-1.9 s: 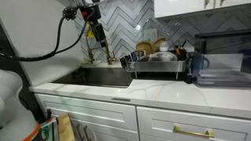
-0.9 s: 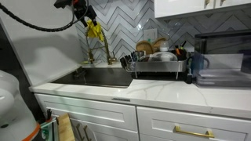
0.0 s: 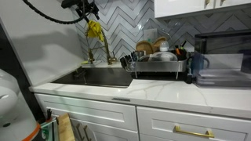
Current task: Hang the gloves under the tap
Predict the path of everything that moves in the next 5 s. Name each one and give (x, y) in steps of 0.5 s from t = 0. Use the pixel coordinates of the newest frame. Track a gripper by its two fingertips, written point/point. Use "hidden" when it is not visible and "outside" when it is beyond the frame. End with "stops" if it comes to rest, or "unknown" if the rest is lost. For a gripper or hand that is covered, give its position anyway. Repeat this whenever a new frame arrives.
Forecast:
yellow rubber glove: (94, 27) (94, 27) (94, 27) (94, 27) (94, 27) (94, 27) (94, 27) (94, 27) (94, 25) (94, 19) (93, 9)
gripper: (99, 19)/(89, 22) (92, 19)/(82, 22) (90, 17)/(80, 21) (91, 17)/(81, 21) (92, 16)/(82, 20) (93, 18)/(84, 22) (94, 21)/(88, 24) (93, 22)/(91, 23) (93, 18)/(93, 18) (93, 11)/(93, 12) (92, 1)/(92, 1)

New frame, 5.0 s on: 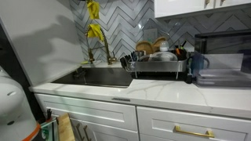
yellow rubber glove: (93, 9) (93, 6) (98, 8) (100, 15) (99, 25) (98, 33) (97, 37) (96, 39) (95, 41) (94, 43) (94, 45)
gripper: (92, 1)/(92, 1) outside outside (99, 7)/(99, 7) (100, 19)/(100, 19) (98, 29)/(98, 29) (97, 32)/(97, 32) (96, 34)/(96, 34) (94, 35)/(94, 35) (93, 38)/(93, 38) (93, 40)/(93, 40)

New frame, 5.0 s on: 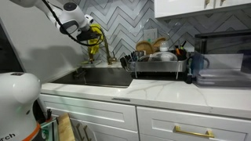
yellow rubber glove: (94, 45) (94, 45) (93, 40) (93, 41) (92, 45) (92, 48) (93, 49) (94, 51) (94, 51) stops
gripper: (93, 40)/(93, 40) (93, 40)/(93, 40) (92, 34)/(92, 34) (92, 35)/(92, 36) (92, 40)/(92, 40) (94, 43)/(93, 43) (93, 42)/(93, 42) (95, 47)/(95, 47) (97, 46)/(92, 46) (100, 49)/(90, 49) (99, 51)/(89, 51)

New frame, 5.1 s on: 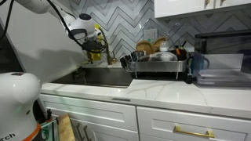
gripper: (99, 51)/(89, 51) (100, 51)/(89, 52) (103, 47)/(93, 49) (98, 39)/(87, 40) (95, 35)/(84, 35) (98, 30)/(86, 31) (98, 25)/(86, 25) (99, 26)/(88, 26) (101, 30)/(90, 29) (101, 32)/(94, 32) (98, 32)/(97, 32)

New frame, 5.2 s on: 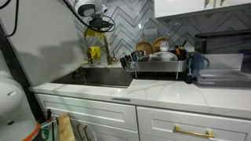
yellow rubber glove: (95, 31) (95, 27) (95, 20) (98, 16) (103, 18) (101, 29) (98, 37) (96, 37) (95, 38) (94, 41) (93, 41)
gripper: (99, 31)/(99, 31) (100, 23)/(100, 23) (100, 15)/(100, 15) (102, 8)/(102, 8) (105, 10)/(105, 11) (104, 23)/(103, 23) (101, 31)/(100, 31) (99, 30)/(98, 30) (97, 31)/(97, 31) (96, 34)/(96, 34) (95, 31)/(95, 31)

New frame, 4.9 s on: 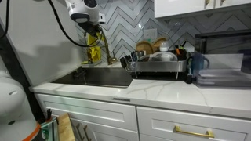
yellow rubber glove: (93, 40) (92, 42) (92, 44) (92, 44) (92, 45) (93, 47) (93, 49) (92, 50) (91, 50) (92, 52) (93, 54)
gripper: (95, 32)/(95, 32) (94, 33)/(94, 33) (94, 37)/(94, 36) (94, 34)/(94, 34) (93, 36)/(93, 36) (97, 41)/(97, 41) (98, 43)/(98, 43) (95, 45)/(95, 45) (95, 46)/(94, 45) (97, 47)/(92, 44) (99, 47)/(91, 42)

